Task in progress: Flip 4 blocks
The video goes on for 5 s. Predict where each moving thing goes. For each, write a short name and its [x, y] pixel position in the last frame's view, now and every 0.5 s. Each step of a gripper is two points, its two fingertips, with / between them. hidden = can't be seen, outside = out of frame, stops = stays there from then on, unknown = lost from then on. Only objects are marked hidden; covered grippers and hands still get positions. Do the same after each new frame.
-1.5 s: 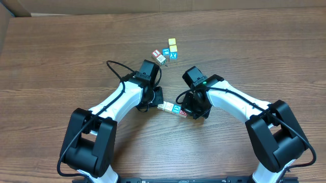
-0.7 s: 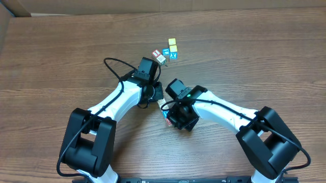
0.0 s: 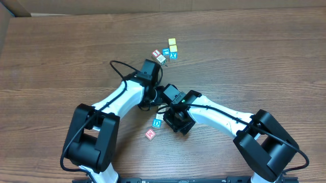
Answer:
red M block: [150, 134] [150, 135] [150, 135] [150, 136] [150, 136] [150, 136] [150, 136] [150, 136] [151, 136] [153, 136] [156, 137]
robot's left gripper: [159, 101]/[159, 101] [142, 80]/[142, 80] [129, 87]/[129, 87] [130, 96]/[130, 96] stops
robot's right gripper: [173, 128]/[173, 128] [168, 113]/[168, 113] [141, 113]/[141, 113] [146, 119]/[146, 119] [148, 120]/[148, 120] [152, 123]/[152, 123] [147, 120]/[147, 120] [151, 123]/[152, 123] [142, 122]/[143, 122] [142, 133]/[143, 132] [148, 136]/[149, 136]

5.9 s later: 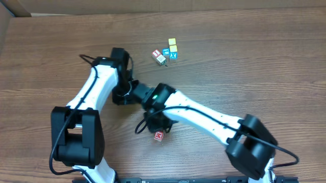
robot's left gripper: [137, 102]/[137, 102] [145, 100]/[145, 100] [145, 95]/[145, 95] [145, 94]/[145, 94] [145, 94]/[145, 94] [144, 100]/[144, 100] [147, 116]/[147, 116] [147, 121]/[147, 121] [150, 120]/[150, 120] [150, 121]/[150, 121] [143, 107]/[143, 107]
robot's right gripper: [161, 127]/[161, 127] [157, 142]/[157, 142] [158, 145]/[158, 145] [160, 143]/[160, 143] [160, 137]/[160, 137] [161, 137]/[161, 137] [182, 98]/[182, 98] [193, 104]/[193, 104] [193, 104]/[193, 104] [193, 104]/[193, 104] [175, 114]/[175, 114]

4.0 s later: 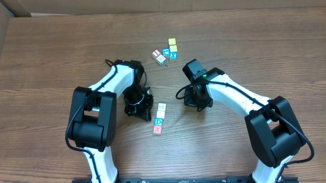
robot's left gripper: [150, 120]/[150, 120] [150, 121]/[150, 121] [143, 107]/[143, 107] [154, 88]/[154, 88] [161, 88]/[161, 88] [162, 91]/[162, 91] [165, 95]/[165, 95] [165, 97]/[165, 97] [165, 99]/[165, 99] stops
robot's right gripper: [193, 104]/[193, 104] [193, 104]/[193, 104] [175, 114]/[175, 114] [157, 141]/[157, 141] [147, 156]/[147, 156] [149, 143]/[149, 143] [153, 145]/[153, 145] [151, 145]/[151, 145] [145, 143]/[146, 140] [153, 143]/[153, 143] [157, 143]/[157, 143]

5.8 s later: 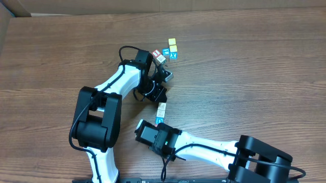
red M block: [158, 128] [159, 127] [160, 124] [161, 123] [161, 122] hidden [161, 122] stops
blue D block: [159, 121] [160, 119] [161, 116] stops
white block: [160, 113] [161, 112] [161, 109] [162, 108] stops
white picture block: [162, 106] [162, 105] [162, 102] [163, 101] stops
robot's left gripper: [165, 99]/[165, 99] [165, 99]/[165, 99] [165, 95]/[165, 95] [164, 93]/[166, 94] [163, 90]/[168, 92] [163, 89]/[169, 90] [133, 67]/[150, 65] [112, 78]/[134, 71] stops
robot's right gripper: [160, 135]/[160, 135] [160, 134]/[160, 134] [162, 131]/[162, 131] [162, 129]/[162, 129] [162, 130]/[163, 129] [156, 134]/[157, 132] [171, 96]/[193, 82] [228, 79]/[254, 82] [232, 78]/[258, 83] stops

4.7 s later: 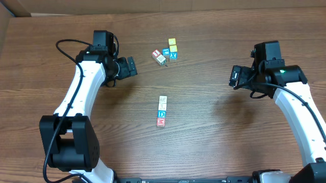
robot's left gripper: [112, 78]/[134, 71] [112, 78]/[134, 71] [112, 78]/[134, 71] [112, 78]/[134, 70] [112, 78]/[134, 71] [112, 78]/[134, 71] [112, 78]/[134, 71] [112, 78]/[134, 71] [112, 78]/[134, 71] [112, 78]/[134, 71] [103, 66]/[128, 58]
robot's right gripper: [232, 78]/[258, 83] [240, 73]/[268, 78] [266, 84]/[299, 88] [287, 117]/[322, 120] [288, 102]/[321, 101] [270, 100]/[300, 97] [246, 102]/[273, 102] [242, 104]/[271, 100] stops

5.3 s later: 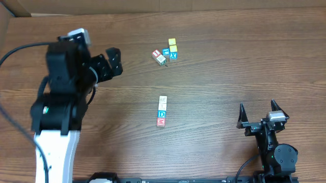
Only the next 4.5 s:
robot's left gripper: [88, 61]/[116, 53] [88, 97]/[116, 89] [88, 99]/[114, 95] [78, 99]/[107, 100] [92, 102]/[118, 101] [93, 109]/[119, 106] stops

